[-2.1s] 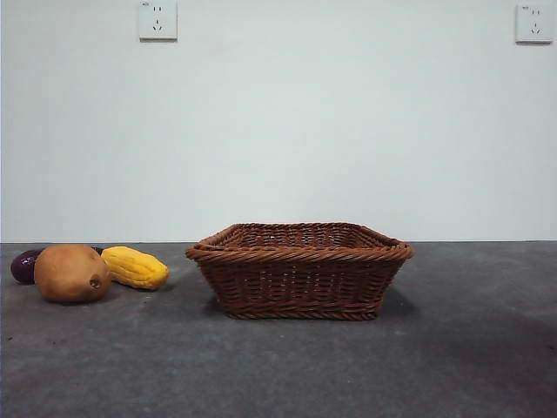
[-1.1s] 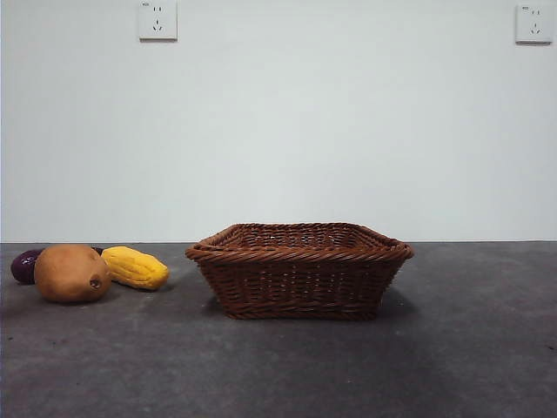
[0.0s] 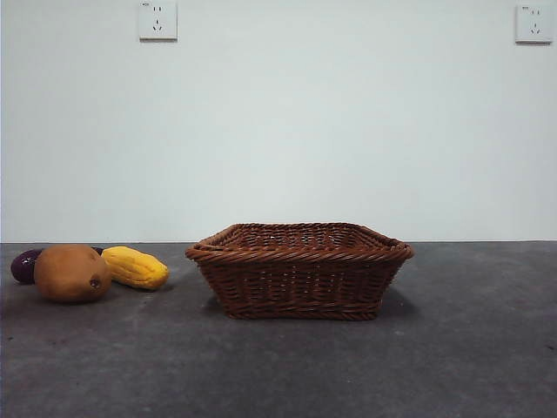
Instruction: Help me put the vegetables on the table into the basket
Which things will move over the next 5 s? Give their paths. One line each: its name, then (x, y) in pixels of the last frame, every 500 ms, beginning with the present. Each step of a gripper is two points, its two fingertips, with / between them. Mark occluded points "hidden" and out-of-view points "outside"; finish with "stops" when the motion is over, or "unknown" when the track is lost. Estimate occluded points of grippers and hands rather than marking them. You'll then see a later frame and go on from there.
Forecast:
brown wicker basket: (299, 270) (299, 270) (299, 270) (299, 270) (299, 270) (309, 254) (339, 174) (386, 60) (411, 50) (426, 54) (426, 54)
left gripper: outside outside outside outside outside outside outside (64, 108)/(132, 62) (105, 181)/(176, 156) (91, 243)/(166, 228) (102, 259)/(167, 250)
right gripper: outside outside (368, 109)/(431, 152) (344, 194)/(408, 227) (344, 242)/(383, 257) (350, 222)/(364, 225) (369, 131)/(377, 132) (401, 22)/(409, 23) outside outside outside

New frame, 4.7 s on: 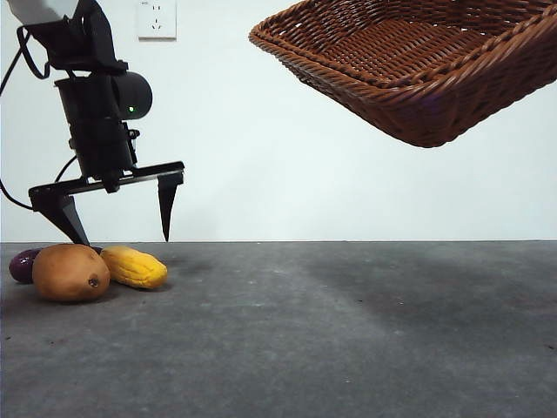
brown wicker basket: (426, 54) (426, 53) (427, 53) (421, 83) (388, 151) (332, 186) (286, 196) (289, 199) (365, 152) (377, 138) (376, 135)
yellow corn cob: (134, 267) (140, 267) (160, 257) (175, 169) (139, 54) (160, 95) (243, 189) (232, 200) (299, 156) (315, 137) (316, 130)
left gripper: (91, 251)/(167, 241) (110, 264)/(167, 255) (140, 263)/(180, 252) (159, 171)/(195, 160) (115, 49)/(173, 35) (132, 96)/(200, 73) (226, 194)/(279, 170) (206, 167)/(269, 117) (52, 153)/(127, 116) (23, 203)/(104, 180) (28, 255)/(112, 239)
right gripper: outside outside outside outside (406, 103)/(415, 101) (354, 140)/(363, 138) (314, 146)/(324, 144) (316, 146)/(326, 144) (386, 111)/(395, 110) (395, 98)/(404, 97) (393, 94)/(401, 93)

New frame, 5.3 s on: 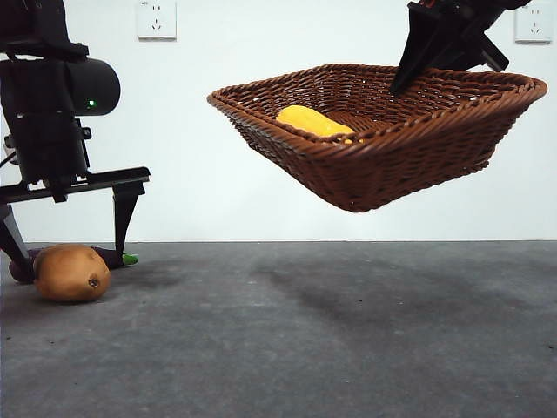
brown wicker basket: (377, 135) (380, 138) (375, 153) (320, 186) (304, 196) (305, 195) (325, 193) (351, 185) (365, 177) stops
yellow corn cob: (317, 129) (321, 134) (312, 151) (252, 188) (236, 198) (236, 196) (256, 194) (285, 186) (302, 176) stops
brown potato: (72, 273) (83, 252) (100, 165) hidden (297, 103) (329, 158) (353, 170) (382, 162) (401, 154) stops
purple eggplant: (71, 264) (71, 264) (71, 264) (71, 264) (71, 264) (71, 264) (71, 264) (71, 264) (71, 264) (71, 264) (77, 233)
left gripper: (34, 280)/(118, 264) (52, 269)/(117, 253) (71, 174)/(132, 170) outside (263, 119)/(332, 102) (289, 173)/(359, 151) (190, 69)/(258, 59) (92, 95)/(148, 96) (41, 222)/(82, 222) (28, 262)/(64, 265) (37, 235)/(64, 244)
right gripper: (393, 94)/(401, 93) (395, 96)/(404, 95) (391, 109)/(400, 108) (340, 141)/(349, 139) (328, 149)/(337, 147) (332, 150)/(341, 147) (345, 151)/(354, 148) (363, 146)/(373, 144) (374, 139)/(383, 137) stops

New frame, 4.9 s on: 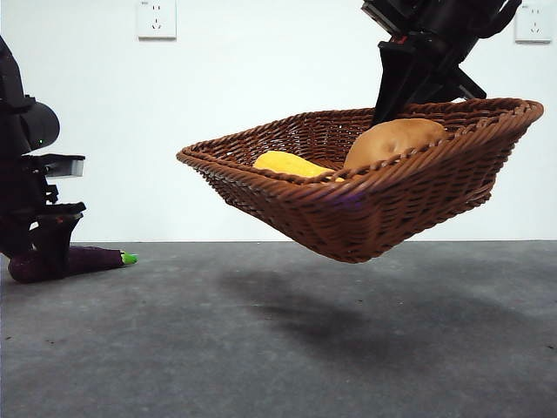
brown wicker basket: (360, 177) (367, 176) (370, 163) (344, 118) (339, 141) (341, 157) (399, 162) (481, 153) (496, 204) (490, 255) (485, 277)
yellow corn cob: (298, 174) (303, 174) (309, 162) (300, 121) (305, 139) (297, 154) (330, 155) (418, 152) (439, 203) (430, 242) (424, 259)
brown potato: (397, 153) (405, 150) (427, 131) (426, 95) (414, 109) (399, 123) (426, 139) (507, 135) (524, 197) (518, 246) (514, 266)
purple eggplant: (71, 264) (90, 155) (189, 31) hidden hidden hidden (333, 150) (423, 141) (443, 187) (434, 232) (429, 251)
left gripper: (31, 266)/(59, 274) (53, 159)/(77, 167) (140, 40)/(147, 52) (212, 120)/(201, 129) (222, 126)/(218, 135) outside outside outside outside outside outside
right gripper: (370, 137)/(379, 135) (377, 138)/(387, 136) (379, 131)/(389, 129) (364, 107)/(374, 105) (359, 110)/(369, 108) (353, 117)/(362, 115) (415, 127)/(424, 125) (515, 114)/(523, 114) (537, 164)/(546, 164) (531, 223)/(539, 223) (525, 247)/(535, 248)

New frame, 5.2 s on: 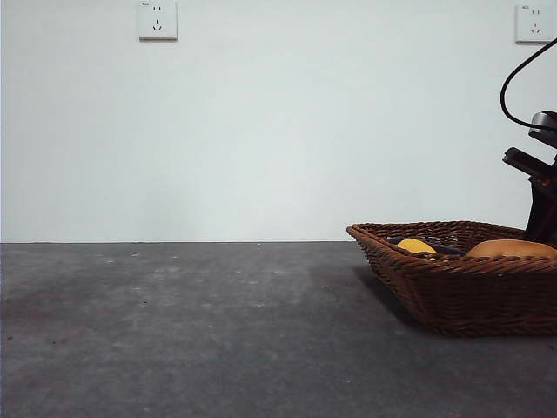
right gripper: (523, 247)/(533, 249) (505, 166)/(547, 195) (530, 63)/(555, 94) outside outside outside outside outside outside outside outside

